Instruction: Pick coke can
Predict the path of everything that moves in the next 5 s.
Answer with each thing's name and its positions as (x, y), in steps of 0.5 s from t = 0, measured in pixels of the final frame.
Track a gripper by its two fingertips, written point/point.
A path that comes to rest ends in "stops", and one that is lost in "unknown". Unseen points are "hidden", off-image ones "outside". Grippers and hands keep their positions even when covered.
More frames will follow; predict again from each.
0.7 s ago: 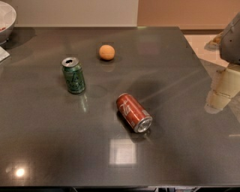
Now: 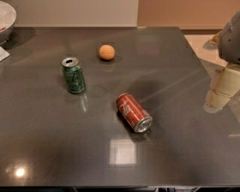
robot gripper: (211, 111)/(204, 47) (199, 110)/(188, 48) (188, 110)/(171, 50) (180, 111)/(159, 54) (172, 112)/(146, 58) (165, 113)/(136, 62) (156, 113)/(127, 65) (150, 115)/(122, 70) (143, 114)/(122, 72) (135, 113)/(127, 71) (128, 117)/(135, 74)

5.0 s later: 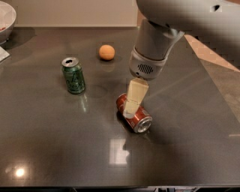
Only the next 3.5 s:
red coke can: (134, 113) (134, 113) (134, 114) (135, 115) (136, 116) (132, 105) (128, 94) (126, 87)
robot gripper: (128, 117)/(135, 74) (118, 126)/(137, 83) (116, 127)/(137, 92) (118, 125)/(135, 99) (119, 123)/(134, 107) (116, 112)/(130, 97) (113, 102)/(126, 86) (111, 95)/(124, 79)

